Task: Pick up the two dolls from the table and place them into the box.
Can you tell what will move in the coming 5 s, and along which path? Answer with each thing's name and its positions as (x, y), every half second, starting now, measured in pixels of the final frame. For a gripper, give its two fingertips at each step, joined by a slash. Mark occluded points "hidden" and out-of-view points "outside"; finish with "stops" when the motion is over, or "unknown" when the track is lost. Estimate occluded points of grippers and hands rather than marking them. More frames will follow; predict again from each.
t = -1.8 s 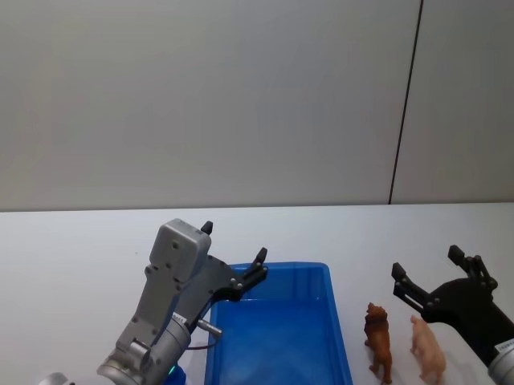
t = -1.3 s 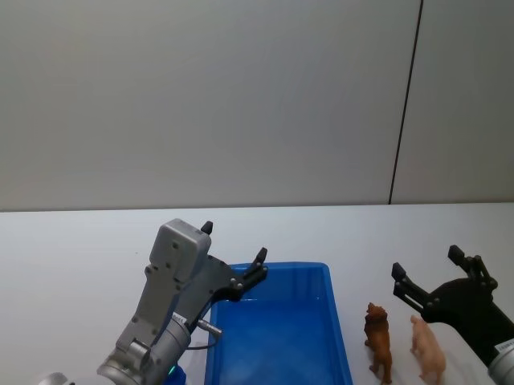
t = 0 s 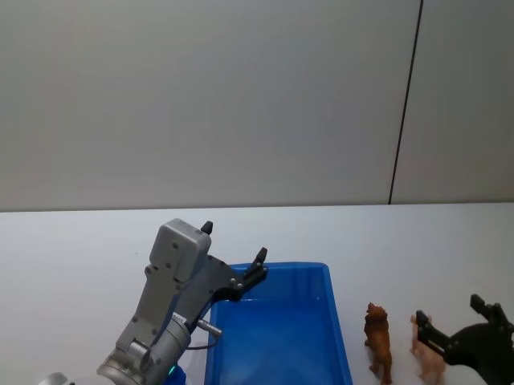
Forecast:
pink toy pig: (428, 350) (428, 350) (428, 350) (429, 349) (424, 324) (399, 284) (345, 270) (303, 326) (280, 370) stops
robot's right gripper: (419, 316)/(470, 300) (409, 342)/(458, 324) (405, 359)/(451, 341) (411, 355)/(438, 345) (411, 334)/(430, 327) (392, 290)/(410, 282) (334, 274)/(351, 264) (286, 289)/(313, 270) (284, 292)/(325, 264) (319, 287)/(365, 263) (353, 306)/(401, 285)

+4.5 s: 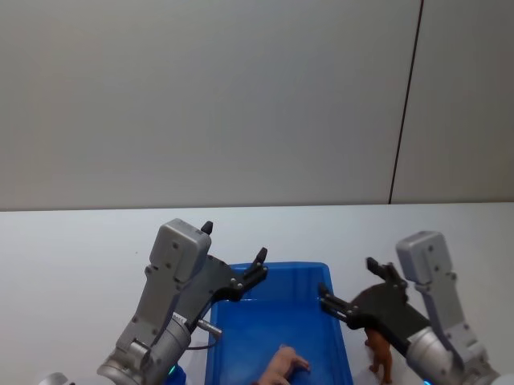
brown toy lion: (378, 342) (378, 342) (378, 342) (378, 342) (378, 340) (385, 323) (359, 295) (334, 267) (323, 294) (312, 321) (306, 337)
robot's right gripper: (319, 287)/(365, 263) (353, 306)/(401, 285) (356, 333)/(404, 312) (353, 352)/(397, 333) (366, 353)/(389, 344) (381, 342)/(396, 337) (372, 302)/(387, 295) (333, 284)/(347, 277) (303, 290)/(324, 278) (305, 286)/(346, 266) (343, 275)/(391, 258)

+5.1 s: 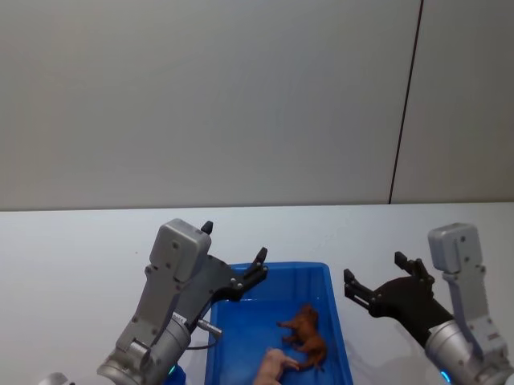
round blue toy: (169, 374) (169, 374) (169, 374) (169, 374) (169, 374) (169, 374) (169, 374) (171, 365) (174, 357) (204, 314) (230, 320)
robot's left gripper: (209, 225)/(260, 251) (193, 235)/(244, 259) (168, 263)/(219, 287) (154, 300)/(203, 326) (143, 328)/(189, 355) (141, 337)/(186, 365) (152, 344)/(187, 367) (162, 353)/(177, 363) (171, 339)/(180, 345) (200, 293)/(206, 298) (245, 264)/(259, 281)
robot's right gripper: (348, 274)/(397, 257) (360, 272)/(409, 256) (363, 271)/(413, 256) stops

